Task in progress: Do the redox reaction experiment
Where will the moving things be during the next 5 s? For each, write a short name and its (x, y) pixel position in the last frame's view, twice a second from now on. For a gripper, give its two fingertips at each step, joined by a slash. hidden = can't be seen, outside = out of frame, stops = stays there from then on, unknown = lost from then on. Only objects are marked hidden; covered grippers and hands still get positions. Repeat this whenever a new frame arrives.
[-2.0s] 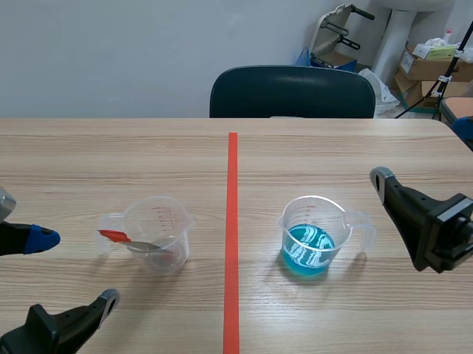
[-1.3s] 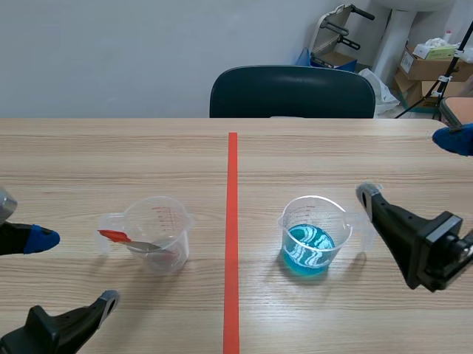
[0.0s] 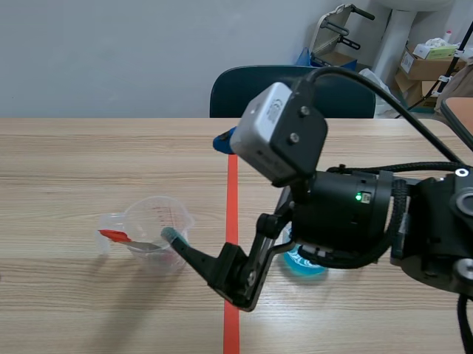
metal strip with red tab: (138, 246) (138, 246) (140, 243) (151, 232) (140, 205) (125, 175) (117, 139) (110, 110) (111, 109) (113, 108) (115, 108)
robot's right gripper: (172, 229)/(219, 147) (123, 263)/(165, 180) (112, 229)/(138, 179) (134, 206)/(135, 205) (129, 147)/(130, 146) (102, 117)/(103, 116) (83, 32)/(85, 31) (81, 31)/(83, 29) (81, 31)/(83, 30) (85, 30)/(87, 29) (86, 30)/(88, 28)

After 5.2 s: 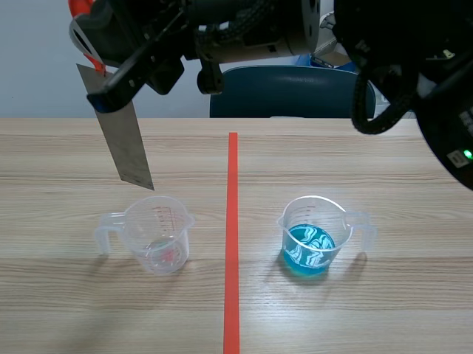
metal strip with red tab: (115, 108) (115, 108) (115, 108) (118, 110) (169, 122) (245, 113) (296, 117) (339, 126) (349, 125) (348, 128) (348, 129)
robot's right gripper: (86, 30)/(88, 28) (86, 30)/(88, 28) (87, 31)/(89, 29) (89, 34)/(91, 32) (142, 49)/(144, 48) (239, 46)/(241, 45) (332, 53)/(332, 51) (361, 59)/(362, 57) (361, 64)/(361, 62) stops

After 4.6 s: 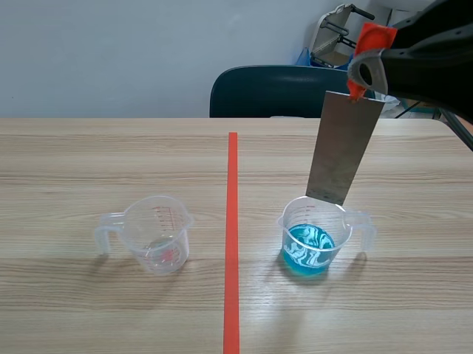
robot's left gripper: outside outside outside outside outside (6, 208)/(6, 208) (153, 182)/(153, 182) (244, 184)/(244, 184) (270, 206)/(270, 206) (274, 205)/(274, 205) (272, 196)/(272, 196)
robot's right gripper: (361, 64)/(361, 62) (361, 64)/(361, 63) (361, 64)/(361, 63) (361, 64)/(361, 63) (361, 65)/(361, 63) (363, 73)/(363, 71) (362, 70)/(363, 68) stops

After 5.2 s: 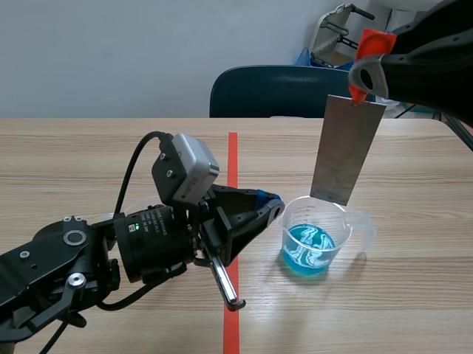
robot's left gripper: (272, 196)/(272, 196) (271, 197)/(271, 197) (237, 205)/(248, 222) (184, 212)/(213, 279) (144, 204)/(167, 281) (126, 202)/(149, 287) stops

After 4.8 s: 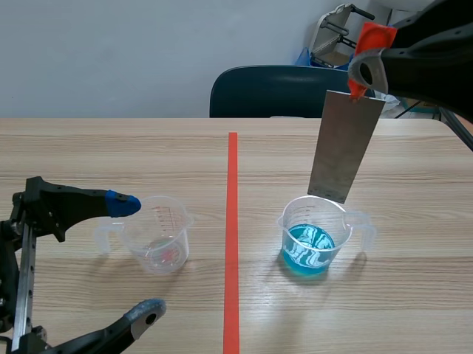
metal strip with red tab: (349, 128) (344, 135) (336, 147) (323, 181) (323, 202) (316, 214) stops
robot's right gripper: (361, 63)/(362, 61) (361, 62)/(362, 60) (348, 94)/(348, 92) (335, 130)/(336, 128) (333, 157)/(333, 156) (322, 179)/(322, 178) stops

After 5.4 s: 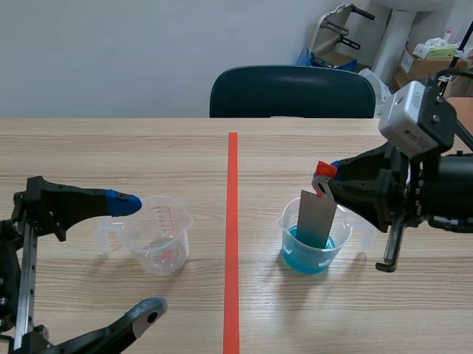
metal strip with red tab: (315, 213) (315, 213) (315, 213) (315, 213) (315, 213) (315, 213) (315, 213) (315, 213) (316, 208) (324, 184) (332, 159)
robot's right gripper: (321, 179)/(321, 178) (321, 179)/(321, 178) (321, 179)/(321, 178) (321, 179)/(321, 178) (321, 179)/(321, 178) (321, 179)/(321, 178) (321, 179)/(321, 178) (321, 179)/(321, 178) (321, 179)/(321, 177) (330, 150)/(331, 149) (335, 114)/(336, 113)

